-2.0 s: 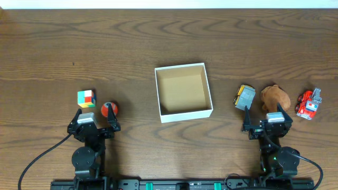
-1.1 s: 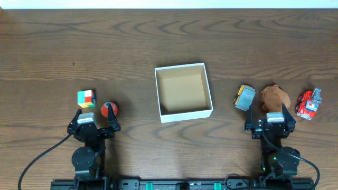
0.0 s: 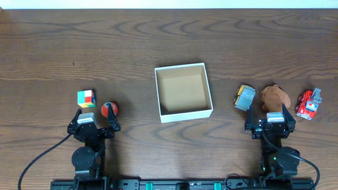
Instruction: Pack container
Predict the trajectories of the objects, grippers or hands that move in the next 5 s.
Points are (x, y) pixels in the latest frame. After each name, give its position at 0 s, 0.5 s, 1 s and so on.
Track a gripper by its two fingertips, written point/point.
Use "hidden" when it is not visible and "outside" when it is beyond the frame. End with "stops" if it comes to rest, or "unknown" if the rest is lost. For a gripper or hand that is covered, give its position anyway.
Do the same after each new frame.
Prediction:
robot's left gripper: (81, 109)/(109, 105) (81, 109)/(109, 105) (81, 109)/(109, 105) (81, 109)/(109, 105) (81, 109)/(109, 105) (81, 109)/(109, 105) (84, 113)/(110, 108) (71, 115)/(102, 108) (74, 119)/(105, 112) stops
robot's right gripper: (251, 106)/(282, 105) (251, 106)/(282, 105) (251, 106)/(282, 105) (251, 106)/(282, 105) (251, 106)/(282, 105) (251, 106)/(282, 105) (246, 105)/(274, 105) (246, 96)/(274, 98) (241, 91)/(266, 98) (237, 92)/(260, 100) (237, 96)/(256, 102)

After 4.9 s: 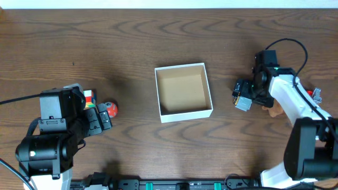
yellow and grey toy truck: (245, 97) (244, 98) (240, 78) (221, 80) (202, 82) (197, 87) stops
robot's right gripper: (236, 94)/(259, 102) (240, 97)/(250, 100) (235, 76)/(246, 78) (189, 69)/(201, 67) (187, 80)/(197, 79) (187, 86)/(203, 85) (187, 85)/(207, 85) (213, 72)/(242, 77) (306, 75)/(328, 97) (312, 85)/(335, 103) (304, 91)/(327, 106)

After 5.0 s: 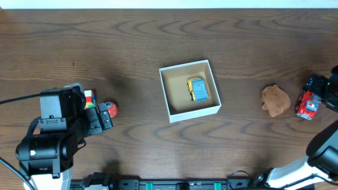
red toy fire truck: (309, 104) (309, 104) (308, 103) (307, 101) (305, 99) (266, 66) (198, 66) (179, 81) (178, 86) stops
robot's right gripper: (304, 91)/(327, 106) (299, 94)/(321, 107) (299, 100)/(313, 109) (300, 100)/(312, 108) (299, 98)/(310, 106) (270, 60)/(286, 63) (185, 68)/(201, 64) (172, 83)/(185, 80) (172, 87)/(186, 84) (170, 85)/(188, 81) (223, 59)/(254, 65)

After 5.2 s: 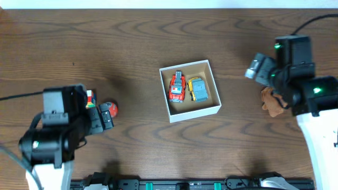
white cardboard box: (190, 91) (190, 91) (190, 91) (190, 91) (190, 91) (190, 91) (190, 91) (190, 91) (190, 91) (193, 91) (196, 94)
red toy fire truck: (177, 87) (177, 87) (177, 87) (177, 87) (177, 87) (177, 87) (177, 87) (177, 87) (177, 87) (180, 86) (184, 88)
small red ball: (109, 110) (109, 110) (109, 110) (110, 110) (111, 111) (119, 101) (129, 85) hidden hidden hidden hidden
robot's left gripper: (76, 119)/(107, 112) (91, 114)/(117, 108) (97, 112)/(121, 108) (102, 109)/(118, 106) (108, 108)/(112, 108) (112, 104)/(114, 103) (157, 71)/(160, 72) (169, 78)/(171, 79) (170, 77)/(172, 78) (171, 75)/(173, 76) (181, 79)/(183, 80)
robot's right gripper: (254, 63)/(284, 75) (256, 71)/(283, 84) (255, 72)/(283, 84) (255, 73)/(283, 85) (255, 73)/(283, 85) (255, 73)/(283, 85) (255, 73)/(283, 86) (255, 75)/(283, 86) stops

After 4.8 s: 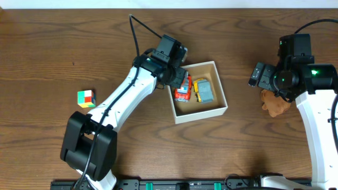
white cardboard box: (196, 92) (196, 96) (188, 97) (179, 98) (172, 97) stops
yellow and grey toy truck: (203, 91) (205, 93) (197, 95) (189, 96) (184, 96) (183, 96) (183, 96) (183, 96) (183, 96) (184, 96) (185, 100)
red toy fire truck: (183, 87) (185, 90) (178, 92) (170, 94) (167, 94) (165, 93) (165, 93) (165, 93) (165, 93) (166, 93) (169, 92)
small red ball: hidden (175, 88) (166, 89) (157, 90) (152, 91) (150, 90) (150, 90) (150, 90) (150, 90) (150, 89) (156, 85)
robot's left gripper: (177, 77)/(179, 78) (175, 83)/(177, 84) (170, 85)/(172, 85) (153, 85)/(163, 88) (148, 83)/(160, 88) (142, 78)/(161, 85) (119, 84)/(139, 84) (116, 87)/(117, 87) (129, 84)/(129, 84) (135, 81)/(135, 81) (145, 76)/(145, 76)
robot's right gripper: (255, 77)/(283, 88) (255, 77)/(283, 88) (255, 77)/(283, 88) (254, 77)/(282, 88) (253, 77)/(282, 88) (253, 77)/(282, 88) (257, 79)/(276, 85) (250, 82)/(250, 82) (224, 92)/(224, 92) (207, 101)/(207, 101) (200, 105)/(200, 105)

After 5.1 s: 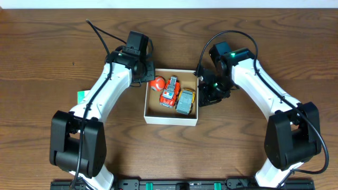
multicoloured puzzle cube: (87, 99) (87, 99) (87, 99) (87, 99) (87, 99) (88, 99) (92, 94) (97, 88) hidden hidden hidden
robot's left gripper: (147, 74)/(147, 74) (136, 82)/(144, 82) (71, 75)/(101, 69) (64, 91)/(90, 83) (74, 100)/(98, 95) (82, 101)/(96, 99) (84, 103)/(95, 100) (108, 77)/(122, 78) (159, 87)/(172, 92) (175, 103)/(188, 108) (174, 109)/(186, 113)
robot's right gripper: (200, 105)/(200, 105) (207, 102)/(209, 102) (234, 72)/(264, 71) (244, 73)/(276, 73) (246, 73)/(278, 74) (246, 75)/(278, 75) (246, 75)/(279, 75) (251, 74)/(283, 76) stops

